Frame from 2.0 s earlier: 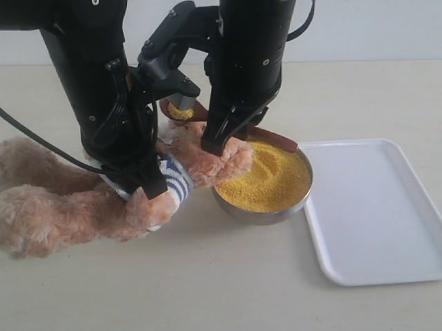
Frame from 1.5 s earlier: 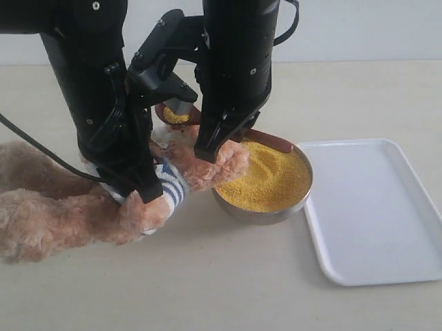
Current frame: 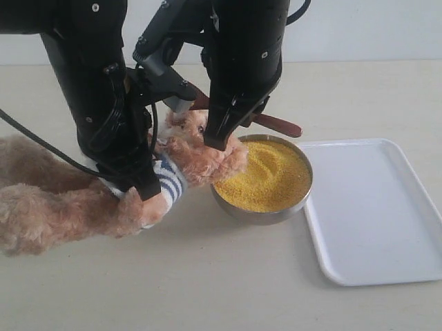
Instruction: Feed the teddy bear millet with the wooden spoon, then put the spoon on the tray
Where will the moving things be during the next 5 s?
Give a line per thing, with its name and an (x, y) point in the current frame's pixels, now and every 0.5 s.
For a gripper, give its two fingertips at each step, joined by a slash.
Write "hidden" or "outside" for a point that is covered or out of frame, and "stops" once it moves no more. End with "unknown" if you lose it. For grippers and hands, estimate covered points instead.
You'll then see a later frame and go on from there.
teddy bear in striped shirt: (110, 186) (105, 183) (106, 183) (106, 184) (107, 185) (106, 185) (106, 185) (106, 184) (105, 185) (102, 184) (93, 196)
wooden spoon: (233, 113) (233, 113) (233, 112) (230, 110) (221, 113) (219, 110) (219, 110) (218, 110) (217, 109) (214, 109) (212, 110)
robot's left gripper: (129, 184)/(139, 198) (123, 179)/(133, 193) (124, 180)/(134, 194) (124, 180)/(134, 193) (127, 182)/(137, 195) (126, 182)/(136, 196) (126, 182)/(136, 196) (126, 182)/(135, 195) (125, 183)/(135, 196) (118, 183)/(128, 197) (106, 197)/(115, 212)
robot's right gripper: (240, 125)/(243, 118) (239, 125)/(242, 118) (240, 125)/(243, 117) (237, 123)/(239, 115) (231, 125)/(233, 118) (229, 120)/(231, 113) (229, 120)/(231, 113) (228, 119)/(230, 112) (228, 118)/(229, 111) (224, 119)/(226, 111) (223, 121)/(224, 114)

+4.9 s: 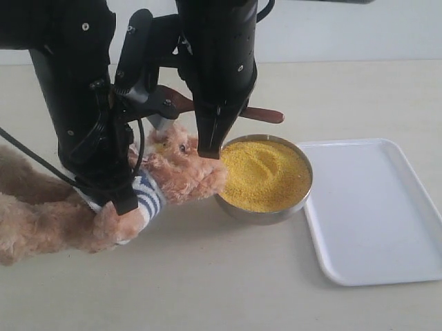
teddy bear in striped shirt: (94, 197) (90, 190) (90, 190) (90, 190) (84, 185) (84, 186) (82, 185) stops
wooden spoon: (213, 108) (207, 115) (204, 111) (200, 110) (200, 116) (194, 113) (191, 112) (192, 110) (194, 105) (196, 100) (196, 98)
robot's left gripper: (108, 199)/(116, 213) (106, 189)/(114, 203) (106, 189)/(114, 204) (106, 189)/(114, 204) (99, 185)/(108, 200) (98, 184)/(105, 199) (97, 185)/(104, 200) stops
robot's right gripper: (224, 120)/(225, 112) (219, 125)/(220, 117) (217, 120)/(217, 113) (212, 120)/(212, 112) (212, 125)/(212, 118) (204, 120)/(204, 113) (203, 120)/(202, 113) (202, 117)/(202, 110) (202, 109)/(201, 101) (207, 110)/(206, 102) (208, 105)/(207, 97)

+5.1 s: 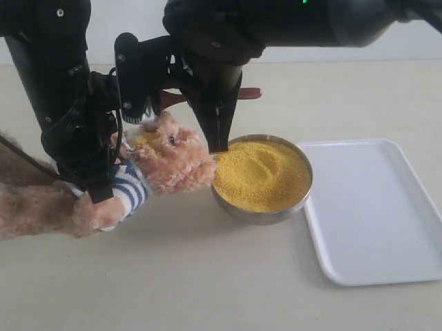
wooden spoon: (196, 97) (195, 98) (192, 94) (193, 94) (193, 99) (210, 111) (268, 117) (304, 134) (319, 135) (339, 154) (335, 145)
robot's right gripper: (208, 105)/(207, 97) (208, 105)/(207, 97) (202, 101)/(201, 94) (206, 100)/(205, 93) (201, 104)/(201, 96) (215, 121)/(216, 113) (279, 124)/(281, 117) (315, 146)/(317, 139) (326, 144)/(328, 138) (348, 165)/(350, 158) (346, 155)/(348, 148)

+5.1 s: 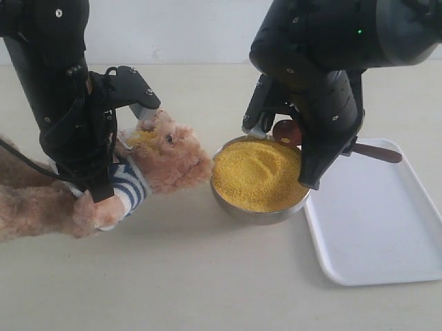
wooden spoon: (335, 143) (330, 152) (332, 152) (318, 157) (315, 162) (310, 171) (309, 173) (304, 170) (301, 168) (303, 166) (285, 141)
robot's right gripper: (346, 155)/(348, 148) (338, 165)/(341, 158) (340, 157)/(343, 150) (331, 163)/(332, 155) (326, 173)/(328, 166) (320, 185)/(322, 178) (320, 186)/(322, 179) (319, 190)/(321, 183) (311, 183)/(313, 177) (314, 183)/(317, 176) (289, 150)/(293, 144)

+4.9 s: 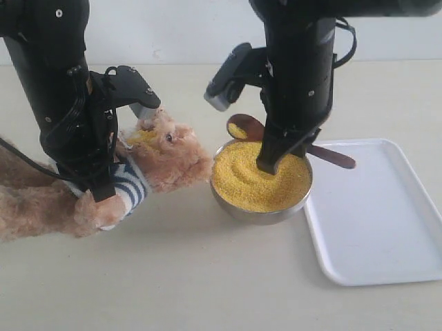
teddy bear in striped shirt: (81, 185) (81, 185) (81, 185) (81, 185) (81, 185) (81, 185) (80, 185) (74, 183) (67, 182) stops
wooden spoon: (289, 144) (258, 120) (228, 116) (217, 115) (205, 119) (198, 122) (195, 121) (195, 120) (195, 118) (194, 116) (194, 113)
robot's left gripper: (93, 184)/(100, 198) (93, 184)/(100, 198) (93, 184)/(100, 198) (93, 184)/(100, 198) (93, 184)/(100, 198) (93, 184)/(100, 198) (93, 184)/(100, 198) (86, 182)/(93, 196) (76, 181)/(84, 195) stops
robot's right gripper: (298, 157)/(301, 151) (266, 132)/(270, 126) (229, 131)/(233, 125) (226, 139)/(230, 133) (207, 138)/(211, 132) (205, 135)/(208, 128) (202, 134)/(205, 127) stops

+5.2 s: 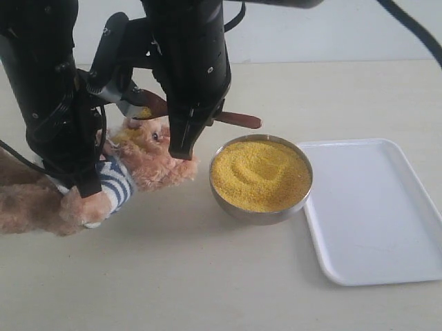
teddy bear in striped shirt: (68, 183) (67, 182) (66, 182) (65, 182) (63, 181) (61, 183) (59, 183) (59, 183) (60, 183) (65, 183) (68, 183)
wooden spoon: (193, 112) (186, 111) (178, 109) (178, 108) (177, 106) (174, 102) (171, 101) (172, 98) (178, 100) (194, 107) (207, 112)
robot's left gripper: (77, 181)/(85, 196) (78, 182)/(85, 196) (77, 182)/(84, 196) (76, 181)/(83, 195) (73, 182)/(81, 196) (71, 183)/(78, 198) (69, 183)/(76, 198) (70, 183)/(77, 198) (71, 183)/(78, 198) (76, 184)/(83, 198) (76, 184)/(84, 198)
robot's right gripper: (203, 125)/(205, 117) (191, 128)/(192, 120) (188, 120)/(188, 112) (195, 121)/(195, 113) (186, 115)/(186, 107) (182, 111)/(181, 103) (176, 113)/(175, 105) (178, 109)/(177, 101) (179, 110)/(178, 102) (188, 119)/(188, 111) (226, 122)/(228, 115)

